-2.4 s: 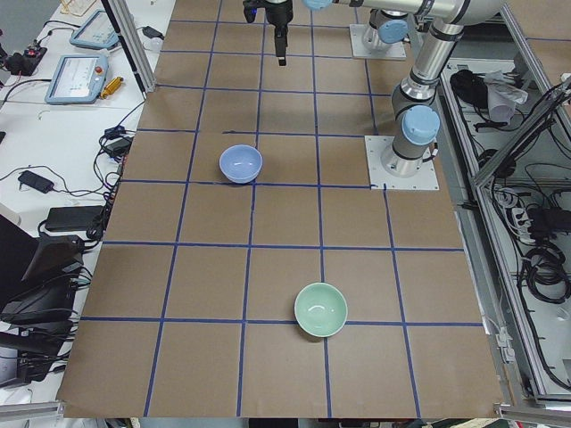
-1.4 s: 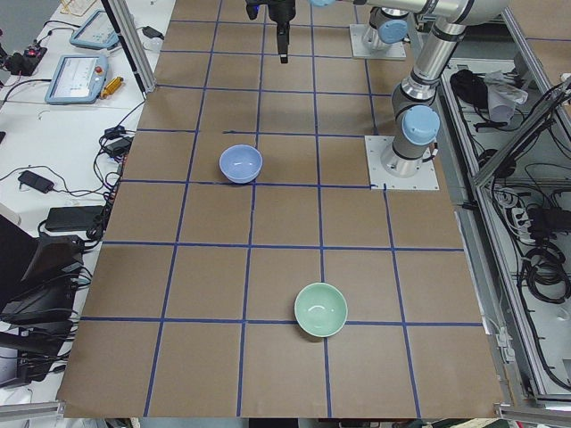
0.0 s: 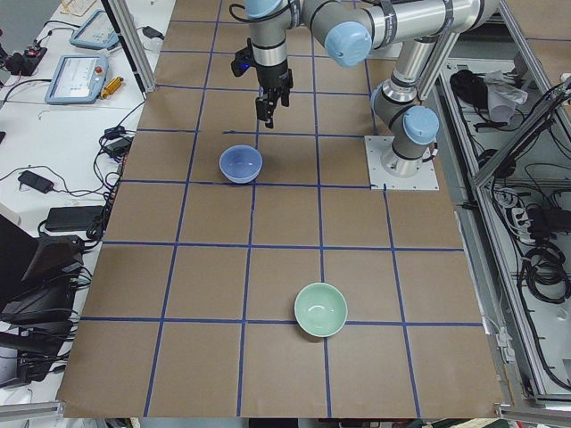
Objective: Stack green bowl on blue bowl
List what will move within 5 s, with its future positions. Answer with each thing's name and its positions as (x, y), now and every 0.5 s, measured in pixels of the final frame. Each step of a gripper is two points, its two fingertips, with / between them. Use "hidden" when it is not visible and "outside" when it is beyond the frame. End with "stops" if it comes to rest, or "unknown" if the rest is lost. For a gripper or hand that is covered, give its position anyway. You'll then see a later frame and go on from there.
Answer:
green bowl: (320, 309) (320, 309) (320, 309) (320, 309) (320, 309) (320, 309) (320, 309) (320, 309) (323, 315) (327, 324) (327, 322)
black robot gripper: (269, 128)/(282, 117) (282, 174)/(298, 162) (295, 221)/(314, 207) (309, 267)/(330, 252) (316, 286)/(337, 270) (323, 303)/(342, 286) (327, 314)/(346, 296) (327, 317)/(345, 298) (330, 318)/(343, 304) (334, 317)/(340, 310) (333, 315)/(339, 309)

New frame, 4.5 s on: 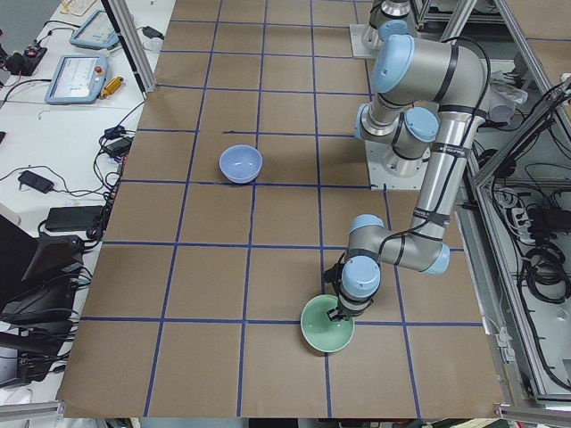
green bowl: (327, 324) (327, 322) (322, 318) (316, 313) (290, 283) (263, 250) (237, 216) (224, 175) (220, 152) (228, 152) (235, 152)
black robot gripper: (334, 317)/(340, 310) (333, 315)/(339, 309) (332, 312)/(338, 306) (330, 307)/(337, 302) (308, 278)/(314, 273) (284, 246)/(289, 242) (262, 213)/(265, 211) (248, 176)/(252, 173) (243, 154)/(247, 151) (249, 152)/(253, 150) (255, 151)/(258, 148)

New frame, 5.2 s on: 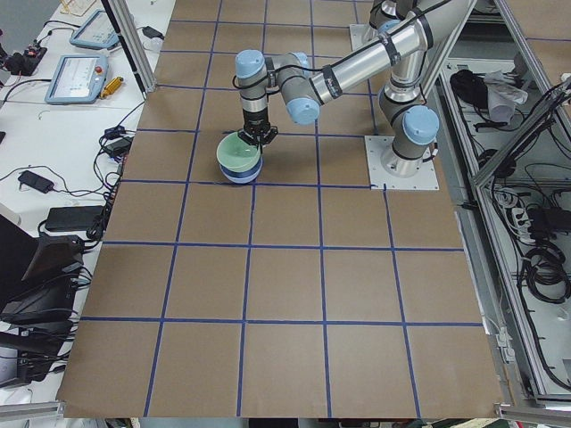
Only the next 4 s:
black robot gripper: (257, 151)/(260, 148) (256, 152)/(260, 149) (256, 141)/(261, 137) (256, 123)/(263, 116) (255, 105)/(265, 94) (263, 90)/(271, 81) (274, 77)/(277, 69) stops

